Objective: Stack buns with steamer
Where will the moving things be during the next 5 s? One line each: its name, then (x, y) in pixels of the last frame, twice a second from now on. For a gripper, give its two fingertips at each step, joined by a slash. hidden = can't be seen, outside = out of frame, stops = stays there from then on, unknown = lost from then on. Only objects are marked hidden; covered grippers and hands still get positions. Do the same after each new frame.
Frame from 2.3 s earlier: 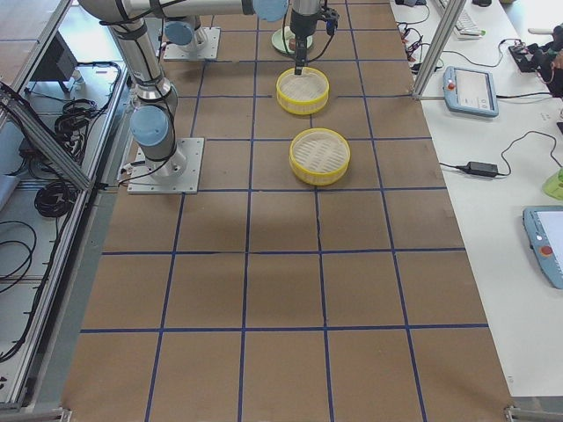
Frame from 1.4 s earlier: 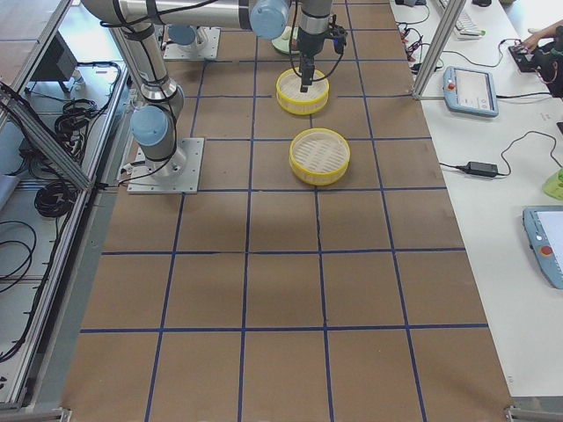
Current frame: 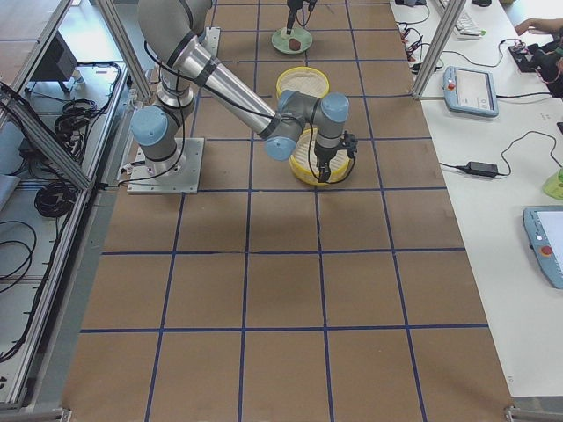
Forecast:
yellow steamer basket: (319, 156) (319, 155) (319, 153) (319, 143) (318, 133) (317, 118) (316, 99) (314, 87) (311, 76) (308, 76) (304, 77)
white bun: (287, 34) (291, 27) (295, 20) hidden hidden hidden hidden hidden hidden hidden hidden
left gripper: (289, 34)/(289, 29) (292, 27)/(293, 22) (295, 20)/(296, 16) (303, 33)/(304, 29) (312, 47)/(312, 41) outside outside outside outside outside outside
right gripper: (323, 182)/(325, 177) (323, 179)/(325, 175) (323, 176)/(325, 173) (322, 165)/(324, 163) (322, 155)/(324, 152) (320, 139)/(322, 136) (317, 119)/(319, 116) (312, 106)/(314, 103) (308, 94)/(310, 91) (305, 93)/(307, 90) (303, 92)/(304, 89)

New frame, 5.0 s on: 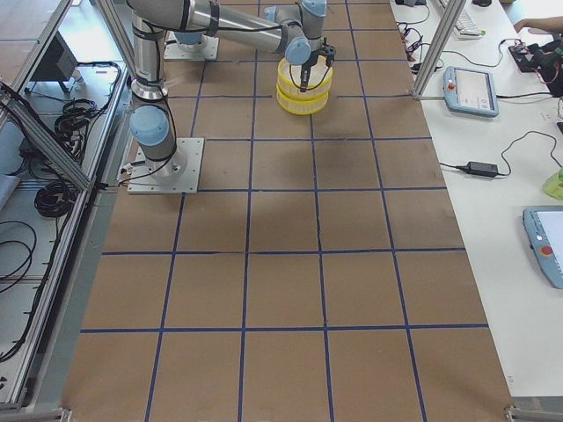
right gripper: (303, 91)/(304, 89) (302, 93)/(304, 90) (301, 94)/(303, 91) (303, 93)/(305, 90) (306, 91)/(308, 86) (307, 87)/(309, 82) (303, 81)/(305, 76) (300, 76)/(302, 70) stops

